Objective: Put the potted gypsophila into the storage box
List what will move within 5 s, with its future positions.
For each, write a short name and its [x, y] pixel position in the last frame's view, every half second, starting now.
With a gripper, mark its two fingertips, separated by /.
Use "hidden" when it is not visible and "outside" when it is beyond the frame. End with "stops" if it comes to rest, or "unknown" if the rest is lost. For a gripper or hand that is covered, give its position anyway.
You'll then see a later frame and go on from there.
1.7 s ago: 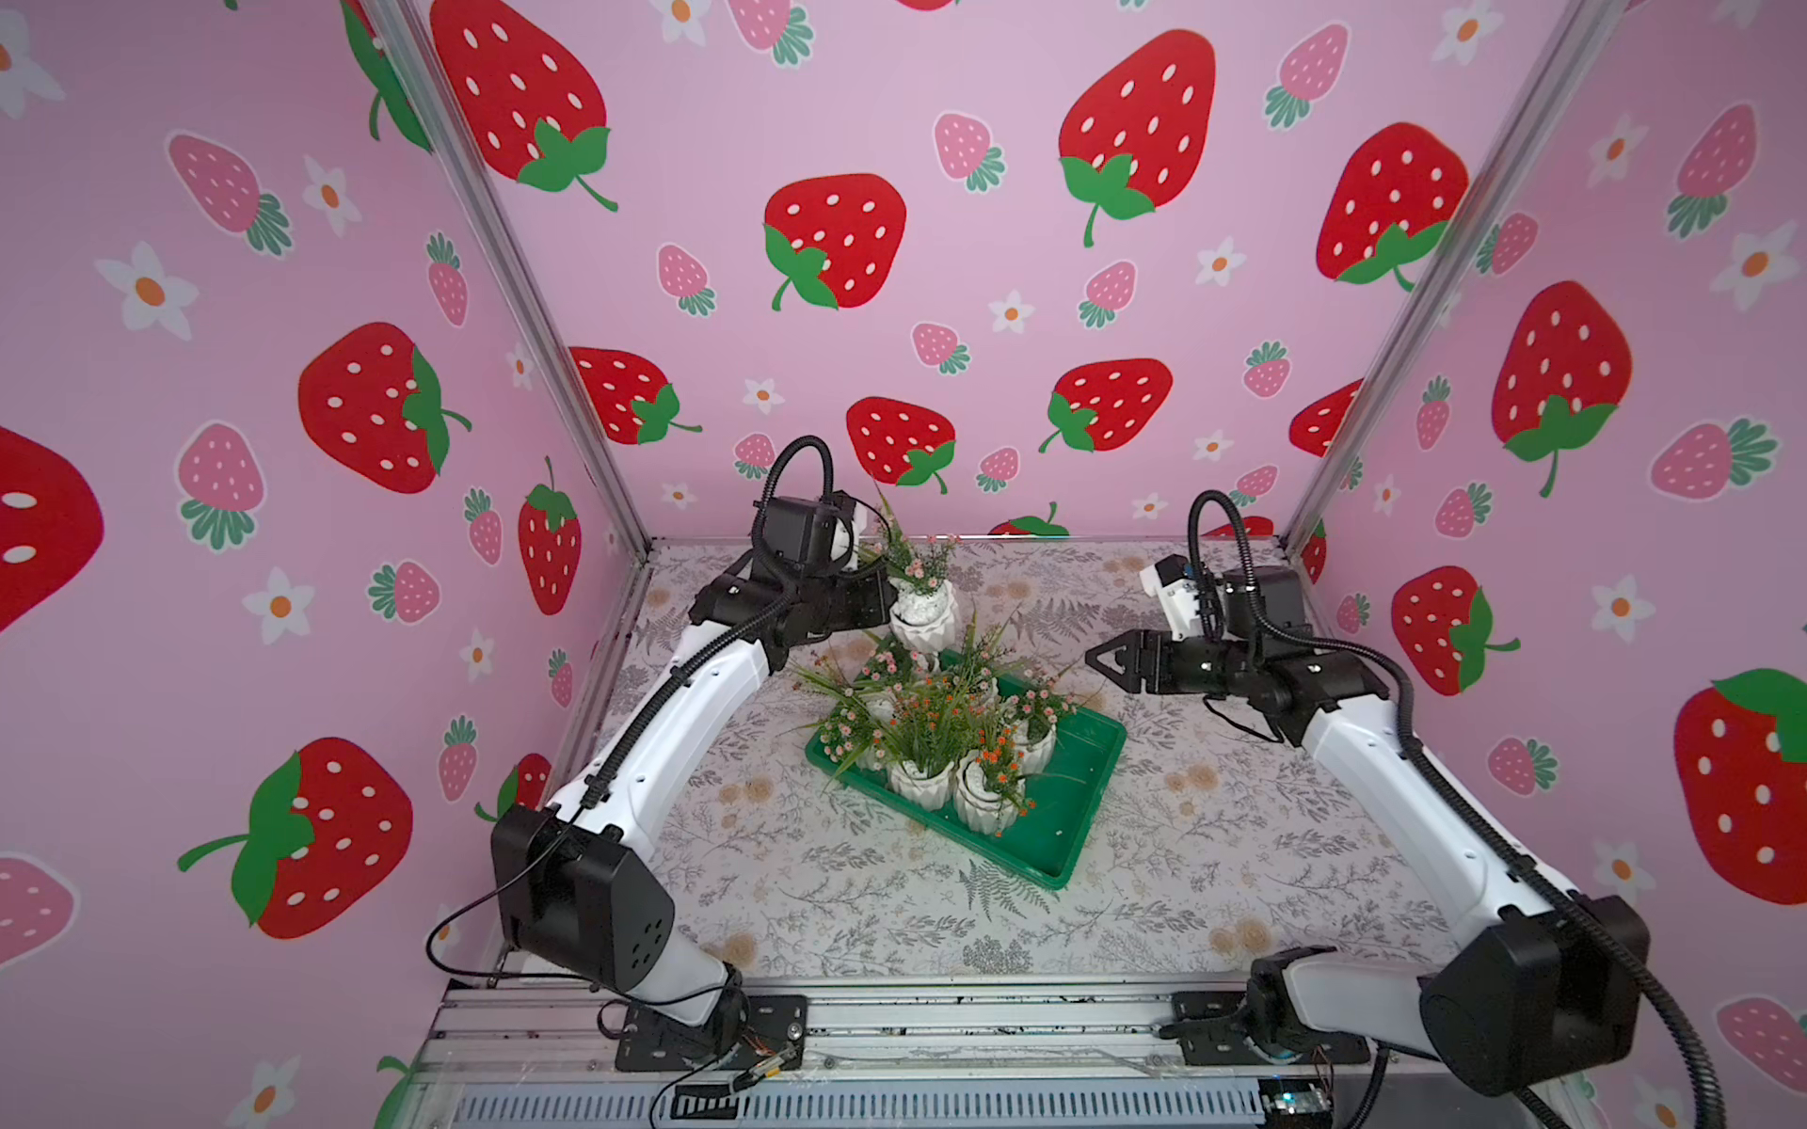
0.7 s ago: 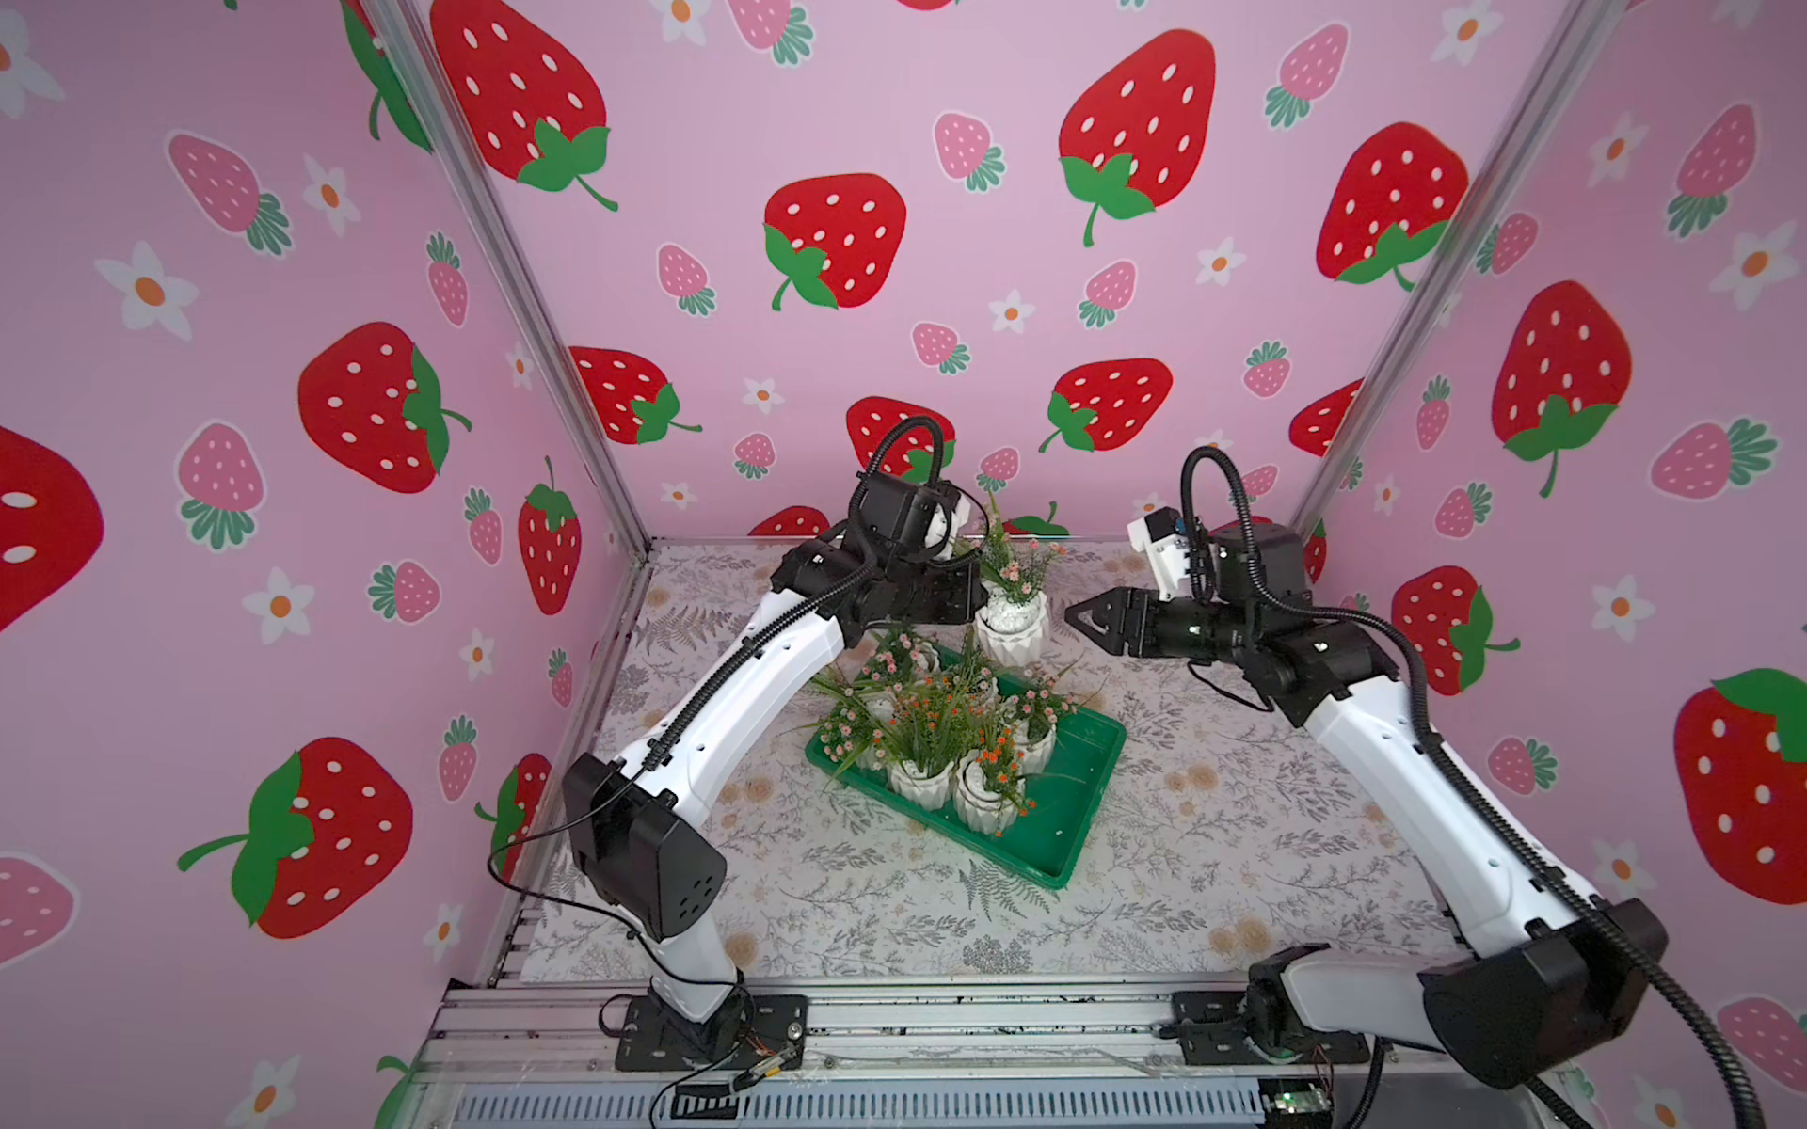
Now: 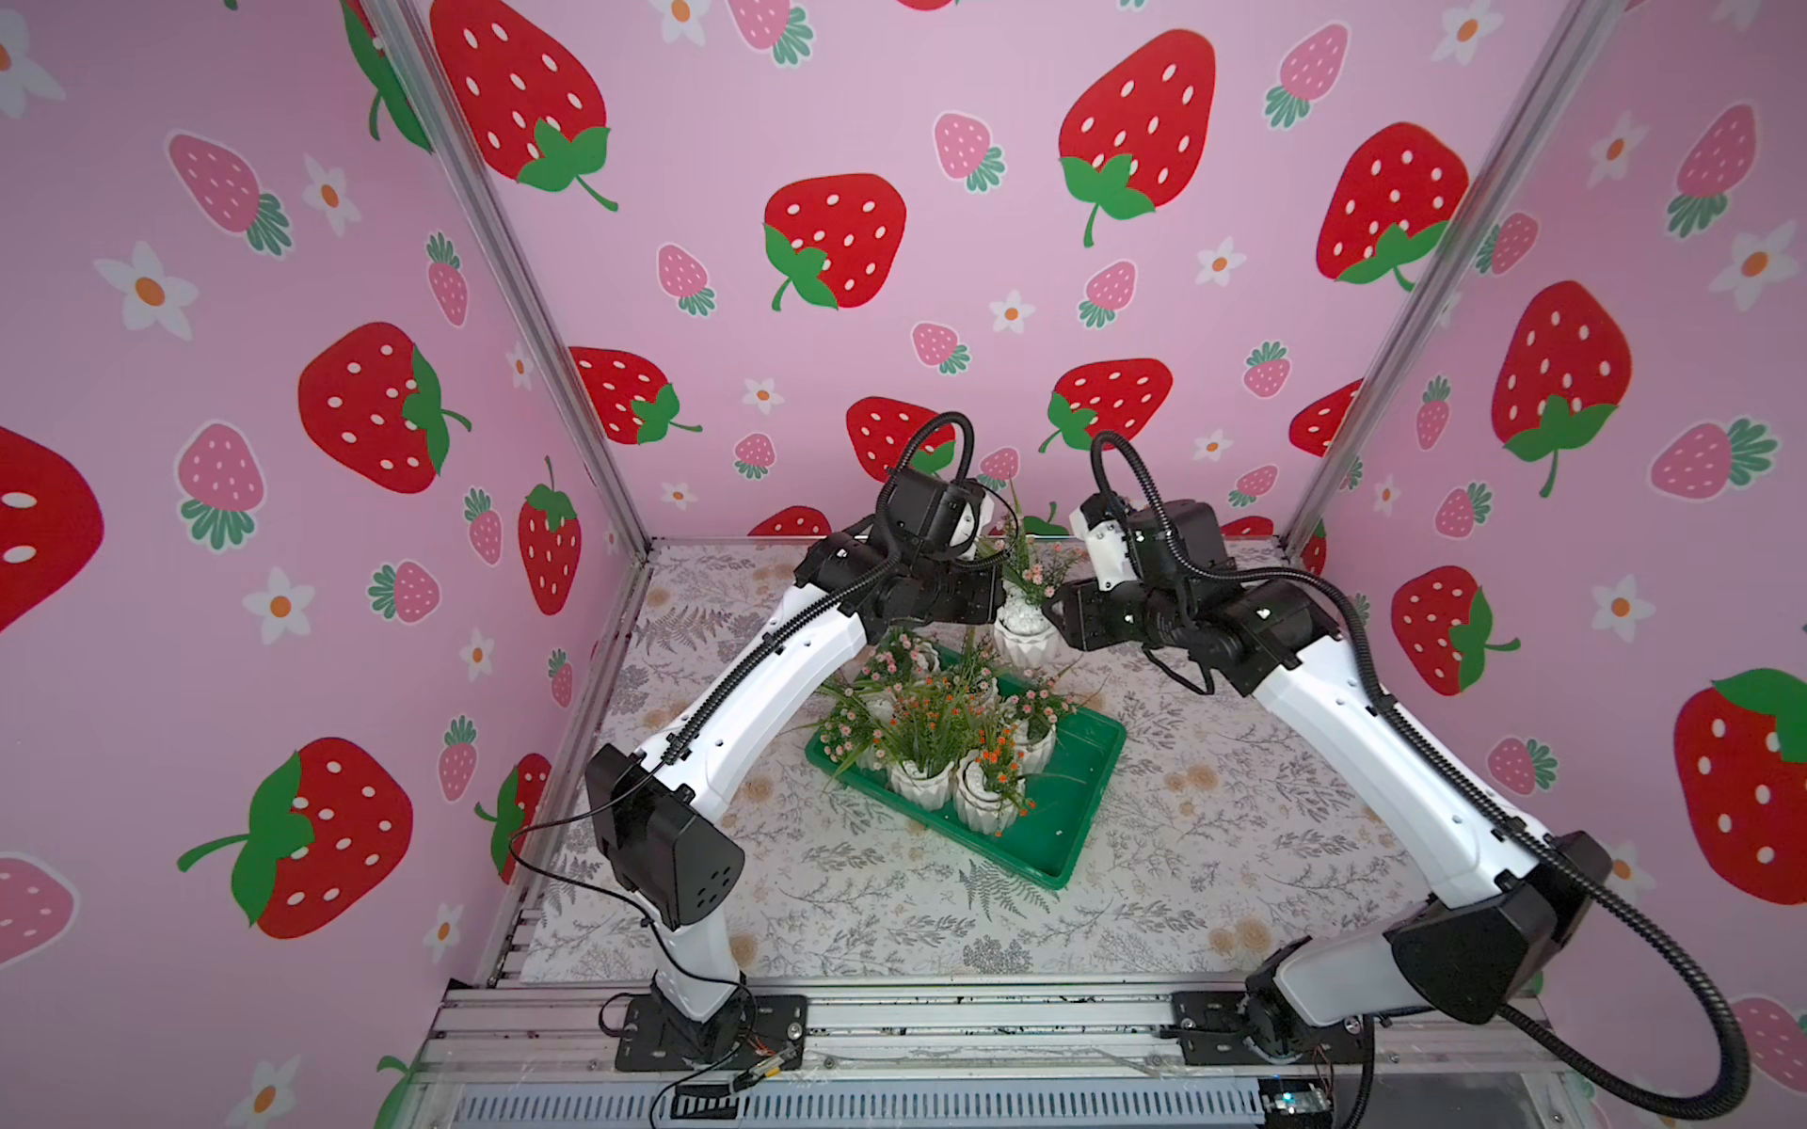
gypsophila in white pot: [1022, 607] [1025, 611] [1028, 615] [1035, 620] [1042, 625] [1069, 632] [1110, 649] [1120, 704] [1118, 741] [1098, 751] [1072, 751]
robot's left gripper: [1001, 598]/[1007, 598] [1005, 607]/[1012, 607] [1002, 603]/[1009, 604] [1004, 606]/[1011, 607] [1003, 597]/[1028, 602] [930, 631]/[959, 634] [898, 672]/[925, 676] [897, 692]/[923, 701] [893, 712]/[919, 720] [883, 712]/[909, 719] [876, 712]/[902, 718]
robot's right gripper: [1043, 607]/[1073, 600] [1045, 613]/[1069, 607] [1049, 616]/[1069, 611] [1052, 614]/[1061, 612] [1062, 621]/[1068, 620] [1100, 630]/[1107, 629] [1136, 649]/[1143, 649] [1154, 708]/[1161, 707] [1155, 747]/[1161, 746] [1127, 749]/[1133, 748] [1104, 748]/[1110, 747]

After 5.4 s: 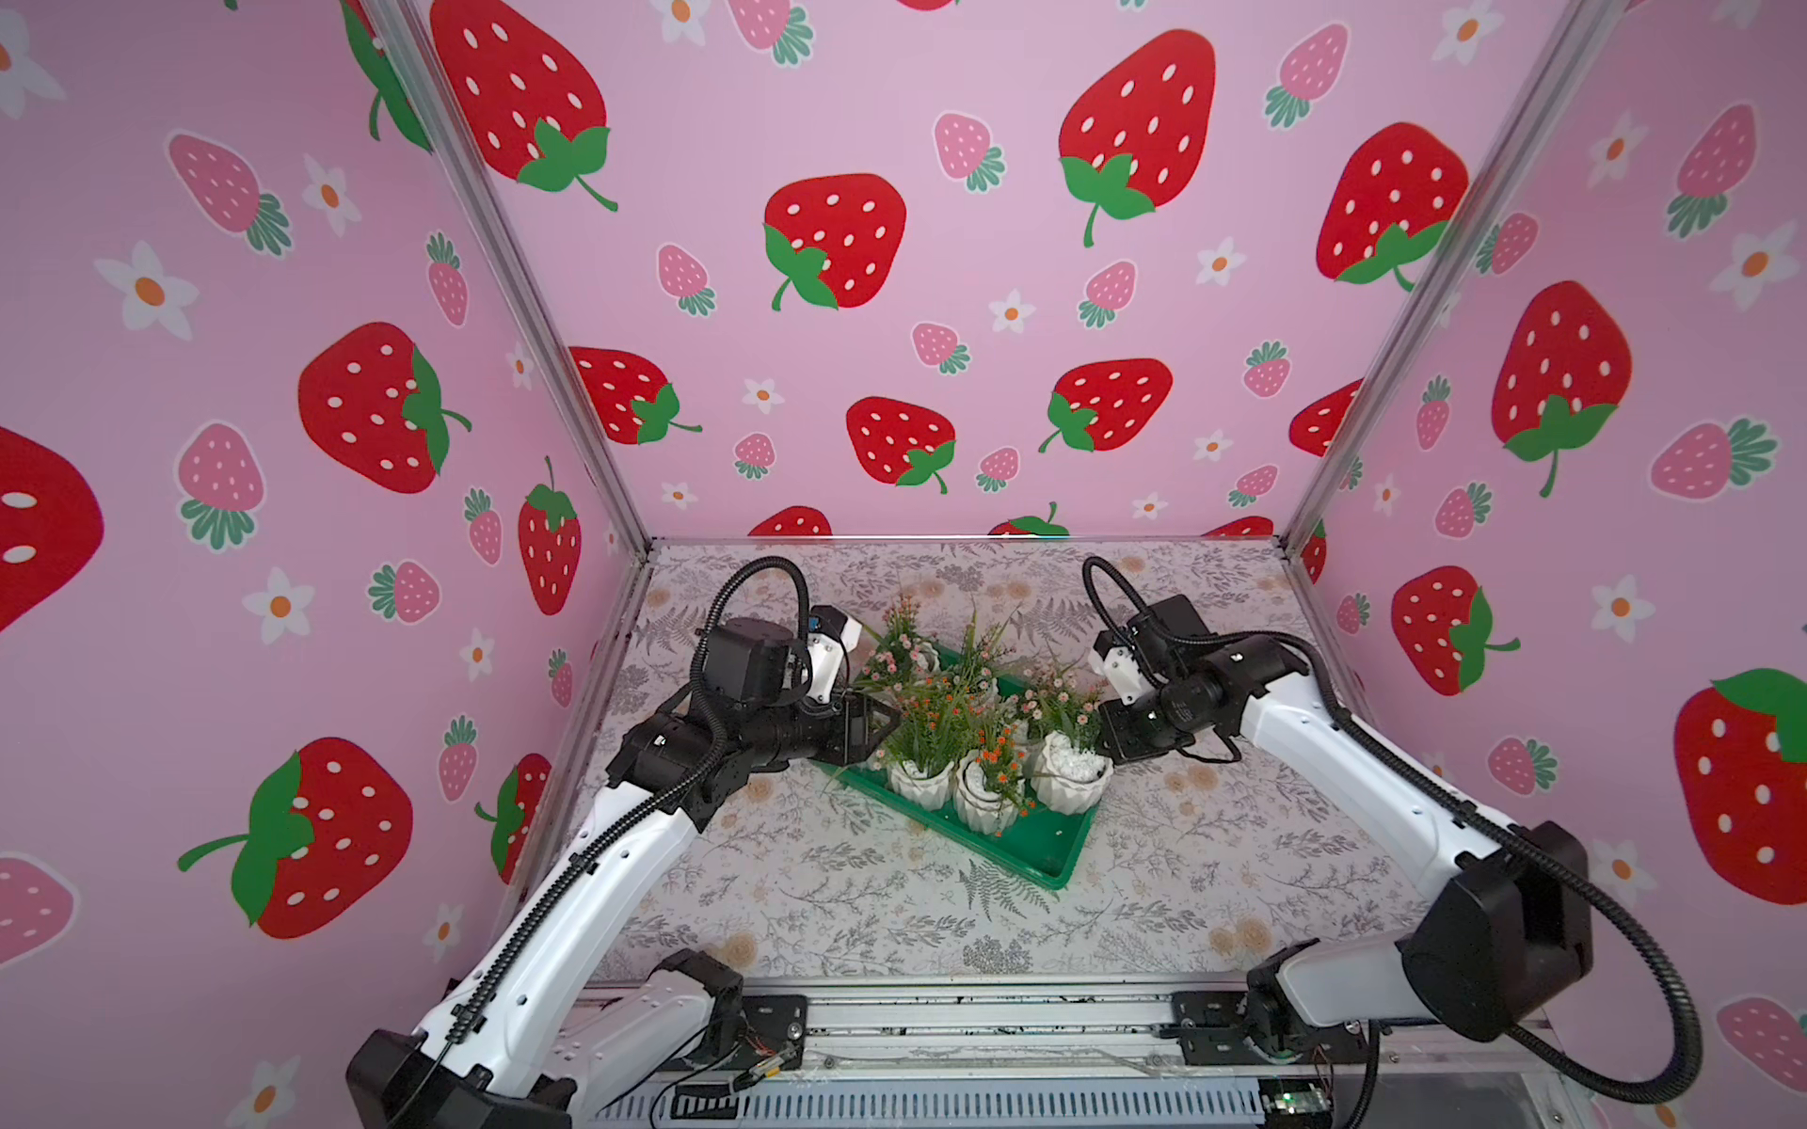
robot's left gripper: [875, 715]/[899, 719] [877, 714]/[901, 717] [877, 715]/[900, 717] [877, 714]/[900, 717] [877, 714]/[899, 717] [878, 715]/[900, 717] [877, 714]/[899, 717] [875, 714]/[898, 715] [864, 704]/[887, 705] [789, 673]/[838, 667] [666, 707]/[736, 681]
robot's right gripper: [1099, 749]/[1105, 747] [1091, 748]/[1097, 747] [1086, 755]/[1092, 754] [1082, 762]/[1088, 761] [1080, 766]/[1086, 765] [1077, 769]/[1084, 767] [1076, 770]/[1081, 768] [1072, 765]/[1091, 760] [1118, 729]/[1141, 724] [1157, 656]/[1211, 650] [1222, 653]/[1297, 663]

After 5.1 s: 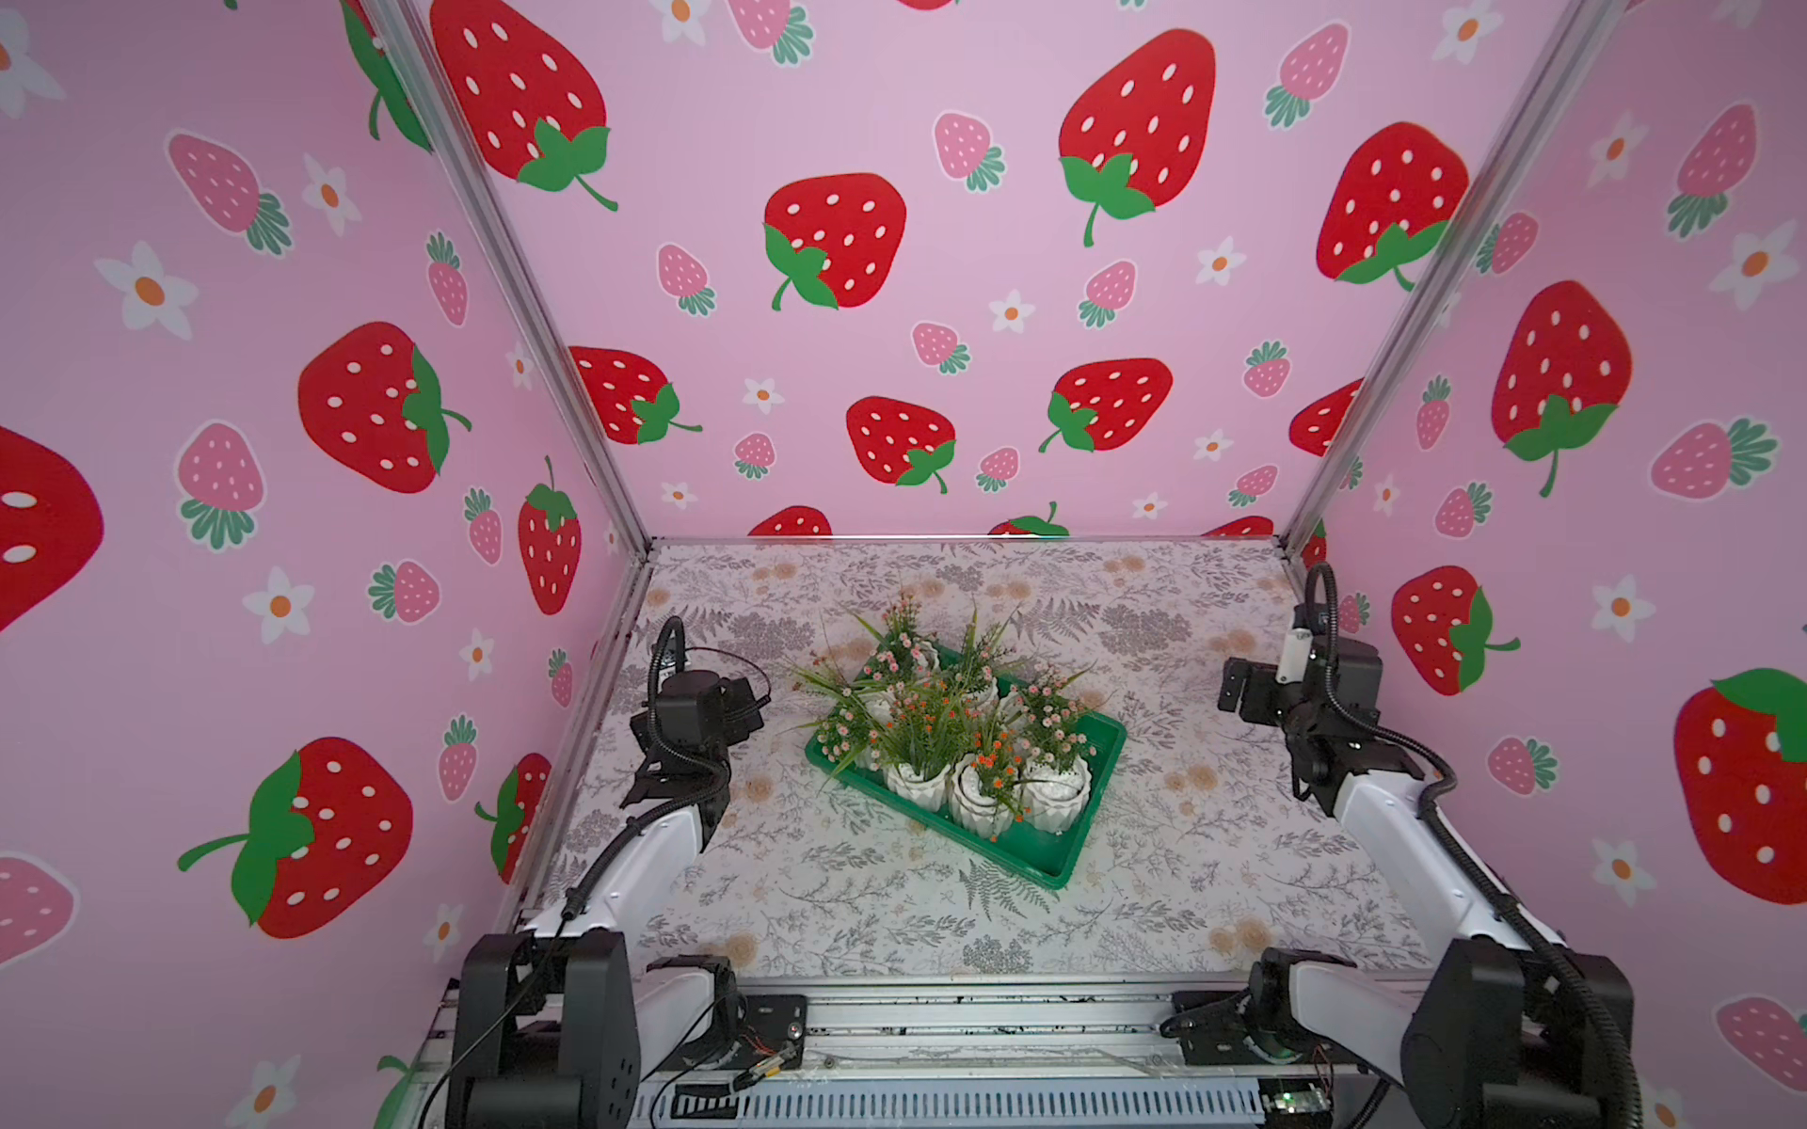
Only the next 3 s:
robot's left gripper: [663, 709]/[732, 686] [693, 712]/[757, 698] [721, 702]/[787, 696] stops
robot's right gripper: [1229, 666]/[1305, 678] [1219, 695]/[1292, 703] [1203, 689]/[1273, 692] stops

